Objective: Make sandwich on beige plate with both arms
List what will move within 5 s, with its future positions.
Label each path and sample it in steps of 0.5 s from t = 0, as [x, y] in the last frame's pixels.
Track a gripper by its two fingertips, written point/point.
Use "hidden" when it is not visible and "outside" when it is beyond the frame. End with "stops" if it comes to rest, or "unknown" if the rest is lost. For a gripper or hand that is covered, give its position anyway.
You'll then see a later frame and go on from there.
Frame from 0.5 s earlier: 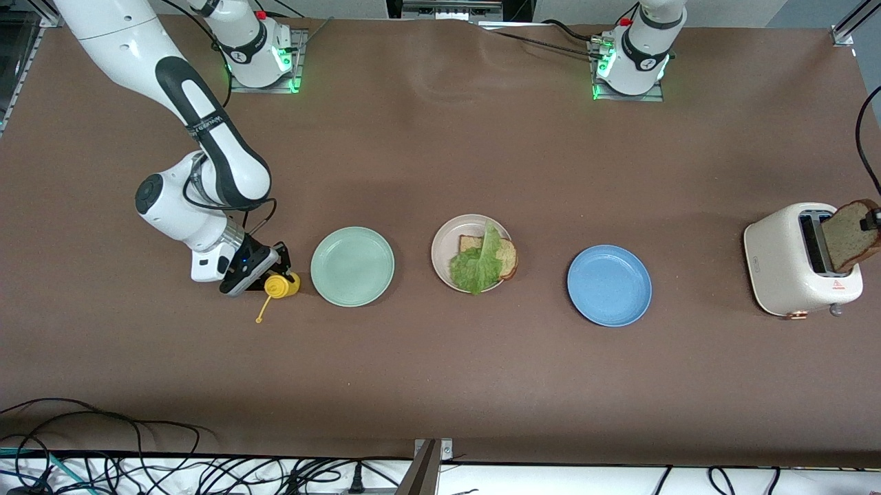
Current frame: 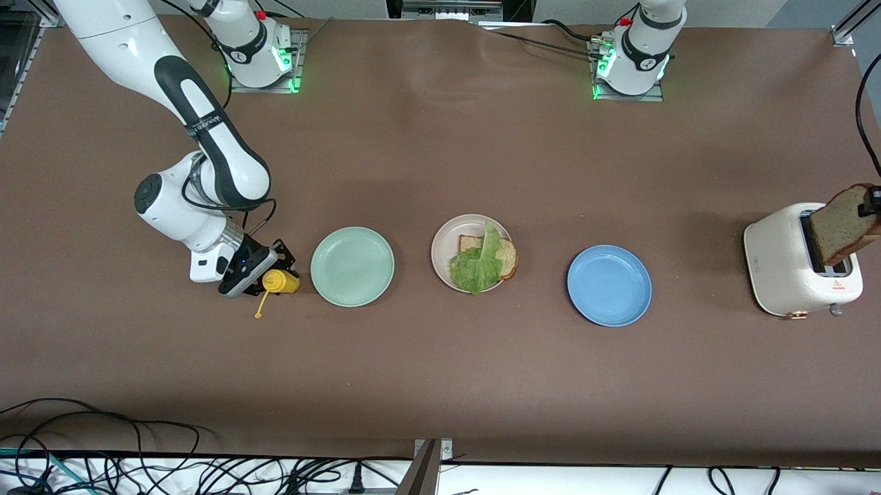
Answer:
slice of toasted bread: [844, 224] [756, 222] [668, 221] [580, 219] [500, 247] [475, 247] [476, 254] stops
robot's left gripper: [860, 210]/[865, 210] [770, 205]/[775, 205] [671, 201]/[675, 203] [591, 210]/[594, 211] [515, 240]/[518, 241] [485, 242]/[487, 243] [490, 249]/[495, 253] [515, 255]/[530, 265] [558, 247]/[587, 260] [612, 235]/[653, 251] [663, 199]/[714, 215]
robot's right gripper: [277, 292]/[294, 276] [265, 295]/[294, 269] [235, 284]/[264, 259] [225, 274]/[255, 251] [196, 269]/[229, 251] [167, 236]/[208, 232] [132, 208]/[180, 211] [120, 192]/[172, 197] [103, 193]/[153, 201] [120, 193]/[166, 200] [85, 192]/[130, 204]

